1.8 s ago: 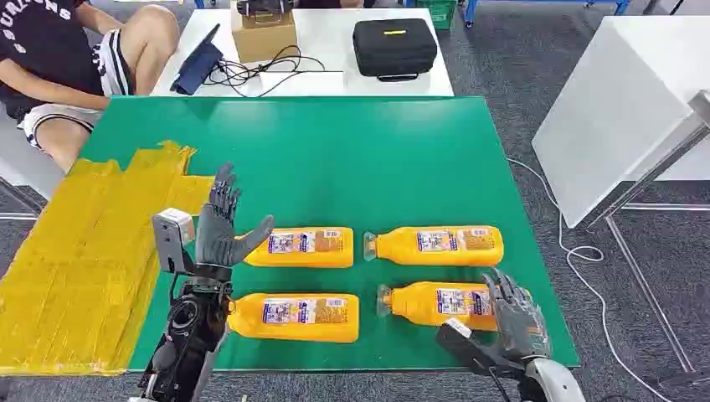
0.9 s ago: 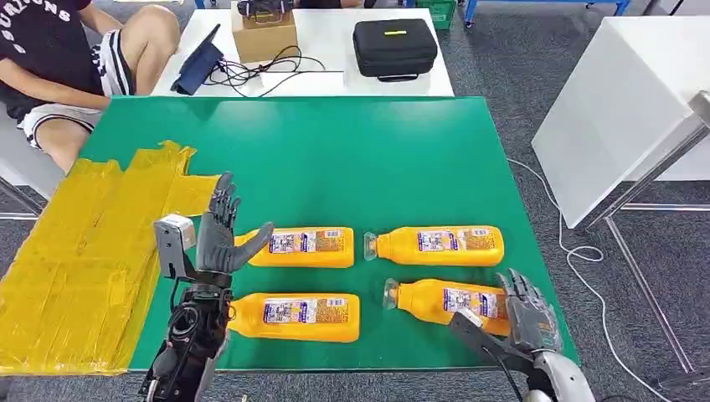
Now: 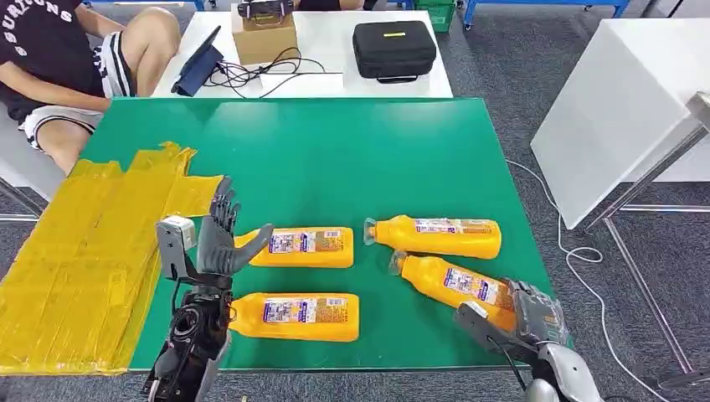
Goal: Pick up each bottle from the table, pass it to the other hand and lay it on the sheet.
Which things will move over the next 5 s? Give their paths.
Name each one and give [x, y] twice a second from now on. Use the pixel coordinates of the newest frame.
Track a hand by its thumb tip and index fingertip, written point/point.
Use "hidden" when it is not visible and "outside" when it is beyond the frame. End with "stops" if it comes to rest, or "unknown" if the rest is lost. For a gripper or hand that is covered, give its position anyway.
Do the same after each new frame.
orange juice bottle: [457, 290] [451, 285] [445, 280] [449, 253] [459, 211] [447, 190] [426, 185] [365, 203] [349, 200] [318, 202] [307, 203]
left robot hand: [271, 227]/[227, 178] [269, 227]/[226, 179] [268, 227]/[226, 180] [278, 229]/[240, 174] [295, 231]/[265, 163] [317, 242]/[300, 156] [333, 254]/[326, 157] [333, 231]/[324, 143] [326, 209]/[320, 133] [315, 205]/[304, 145] [309, 204]/[294, 152]
right robot hand: [485, 327]/[503, 281] [483, 323]/[497, 277] [481, 319]/[492, 274] [477, 296]/[496, 251] [471, 259]/[505, 217] [457, 239]/[493, 194] [441, 234]/[473, 184] [395, 245]/[417, 189] [372, 241]/[405, 189] [353, 242]/[370, 187] [346, 243]/[355, 187]

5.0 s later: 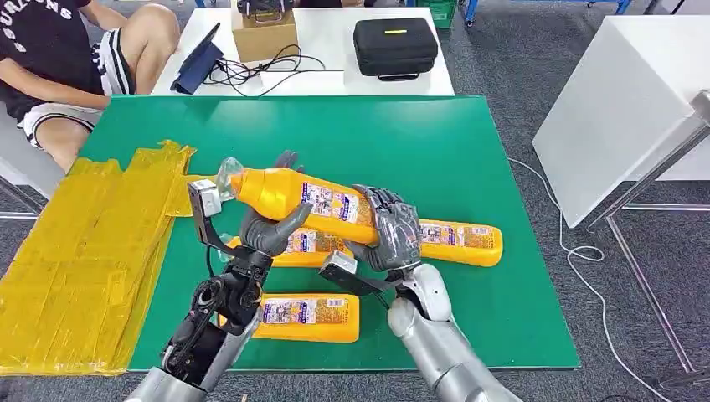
orange juice bottle: [307, 203] [297, 205] [290, 205] [277, 198] [250, 180] [223, 165] [194, 153] [162, 158] [137, 165] [146, 181] [158, 198]
left robot hand: [309, 204]/[294, 152] [298, 202]/[289, 165] [290, 200]/[286, 172] [280, 191]/[275, 164] [259, 175]/[249, 143] [242, 166]/[220, 120] [223, 161]/[194, 106] [197, 173]/[185, 123] [176, 186]/[179, 140] [180, 199]/[185, 158] [181, 211]/[183, 168]
right robot hand: [346, 243]/[355, 187] [336, 247]/[344, 190] [330, 248]/[337, 192] [330, 249]/[346, 186] [346, 245]/[378, 177] [380, 231]/[420, 173] [409, 220]/[454, 170] [420, 218]/[461, 171] [428, 216]/[466, 173] [430, 218]/[469, 177] [429, 219]/[470, 180]
human hand on the left: [118, 102]/[124, 109] [118, 100]/[124, 107] [117, 100]/[124, 107] [115, 103]/[121, 111] [106, 108]/[113, 119] [90, 114]/[100, 126] [76, 125]/[87, 139] [66, 159]/[72, 173] [58, 185]/[59, 200] [58, 183]/[54, 203] [57, 182]/[50, 205]
human hand on the right: outside outside outside outside [142, 47]/[136, 69] [105, 28]/[102, 57] [73, 20]/[74, 52] [61, 58]/[75, 80] [48, 91]/[73, 106] [32, 108]/[59, 127] [20, 117]/[48, 137]

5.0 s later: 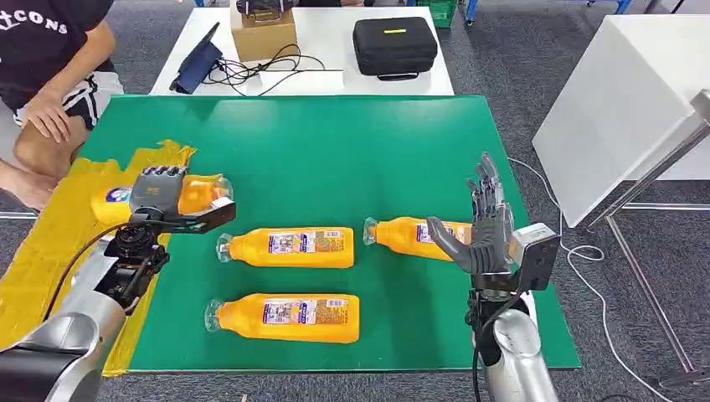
orange juice bottle: [158, 198] [191, 144] [214, 115] [191, 83] [150, 75] [145, 80] stops
orange juice bottle: [436, 241] [436, 241] [436, 240] [436, 240] [436, 240] [436, 239] [435, 238] [435, 237] [437, 234] [438, 232] [428, 209]
left robot hand: [181, 211]/[183, 168] [184, 213]/[186, 170] [192, 181]/[161, 123] [202, 158]/[146, 94] [214, 155]/[155, 93] [222, 154]/[164, 92] [224, 154]/[166, 92] [226, 154]/[167, 92] [234, 154]/[176, 92] [241, 154]/[184, 91] [252, 169]/[215, 106]
right robot hand: [429, 219]/[470, 180] [428, 219]/[470, 181] [439, 228]/[484, 172] [450, 242]/[483, 178] [455, 249]/[472, 199] [454, 250]/[469, 207] [454, 249]/[467, 207] [453, 249]/[465, 207] [455, 249]/[464, 212] [458, 249]/[463, 218] [448, 238]/[459, 200]
human hand on the right: [20, 117]/[48, 137] [23, 118]/[51, 135] [137, 107]/[170, 101] [173, 93]/[208, 73] [139, 92]/[170, 72] [129, 104]/[155, 87] [109, 118]/[126, 114] [89, 133]/[98, 140] stops

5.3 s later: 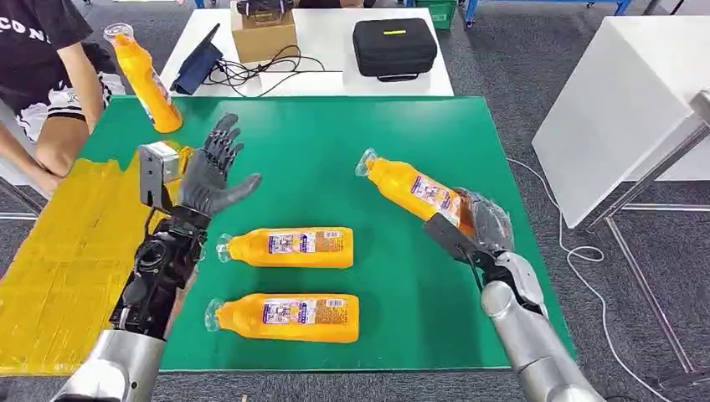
orange juice bottle: [422, 195] [401, 188] [373, 179] [366, 174] [355, 169] [340, 172] [319, 184] [304, 195] [302, 193] stops
left robot hand: [259, 178]/[234, 115] [278, 182]/[262, 113] [301, 193]/[286, 119] [303, 191]/[286, 120] [303, 189]/[287, 122] [305, 188]/[290, 124] [304, 185]/[290, 124] [304, 183]/[289, 123] [305, 188]/[292, 124] [306, 187]/[294, 129] [304, 184]/[303, 154]
right robot hand: [442, 231]/[457, 190] [428, 227]/[442, 180] [399, 220]/[418, 169] [391, 217]/[412, 165] [383, 213]/[404, 160] [370, 215]/[387, 163] [351, 227]/[360, 176] [335, 237]/[340, 187] [331, 240]/[338, 189] stops
human hand on the right: [89, 133]/[96, 141] [81, 154]/[88, 162] [82, 152]/[89, 161] [83, 150]/[89, 159] stops

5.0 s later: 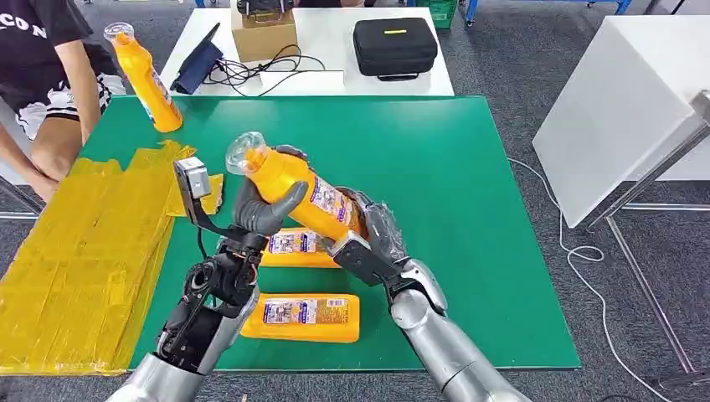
orange juice bottle: [300, 191] [247, 171] [176, 147] [169, 150] [171, 148] [165, 164] [158, 183] [151, 203] [152, 200] [154, 196] [155, 192]
left robot hand: [304, 184]/[303, 154] [254, 158]/[242, 130] [207, 136]/[173, 109] [207, 143]/[172, 111] [214, 179]/[224, 142] [209, 194]/[223, 155] [202, 204]/[210, 164] [195, 213]/[196, 172] [209, 198]/[194, 151] [223, 182]/[192, 131] [237, 167]/[190, 110]
right robot hand: [330, 240]/[337, 189] [322, 244]/[346, 170] [334, 238]/[367, 160] [341, 236]/[376, 156] [343, 223]/[380, 135] [342, 219]/[378, 129] [340, 217]/[374, 127] [337, 215]/[371, 124] [339, 220]/[358, 137] [342, 224]/[345, 150] [344, 229]/[333, 162]
human hand on the left: [59, 184]/[53, 203] [58, 184]/[52, 203] [59, 184]/[53, 203] [58, 184]/[53, 203] [57, 184]/[51, 203] [57, 184]/[51, 203] [57, 184]/[51, 203] [57, 184]/[51, 203] [50, 182]/[45, 201] [43, 180]/[38, 199] [36, 178]/[32, 197]

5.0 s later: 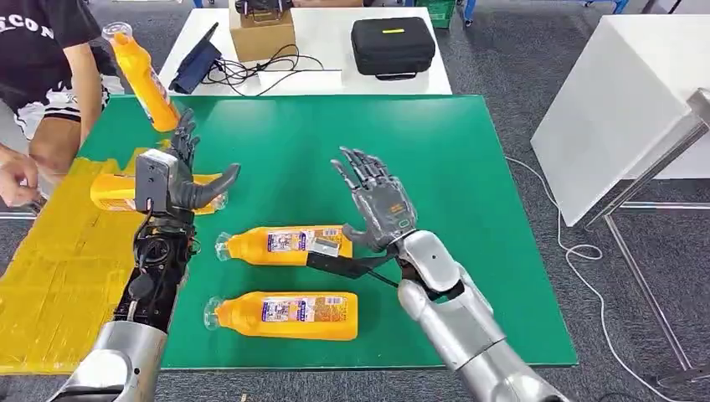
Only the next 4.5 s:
orange juice bottle: [155, 192] [139, 177] [72, 113] [99, 108] [101, 105] stops
left robot hand: [237, 167]/[190, 110] [242, 165]/[197, 113] [245, 166]/[201, 114] [248, 167]/[206, 116] [252, 170]/[210, 122] [256, 174]/[215, 127] [262, 174]/[221, 129] [269, 170]/[230, 123] stops
right robot hand: [344, 229]/[333, 162] [330, 249]/[311, 184] [334, 260]/[316, 198] [336, 264]/[321, 205] [336, 265]/[322, 210] [336, 265]/[322, 215] [337, 262]/[326, 217] [339, 253]/[334, 215] [339, 250]/[336, 212] [337, 253]/[331, 209]
human hand on the left: [36, 178]/[32, 197] [115, 168]/[109, 199] [95, 142]/[107, 153] [105, 138]/[121, 155] [86, 157]/[93, 174] [67, 175]/[65, 194] [57, 186]/[50, 204] [59, 185]/[54, 202] stops
human hand on the right: [83, 144]/[90, 153] [78, 145]/[85, 153] [86, 127]/[94, 135] [89, 123]/[96, 132] [87, 128]/[95, 137] [86, 133]/[93, 142] [85, 135]/[92, 144] outside outside outside

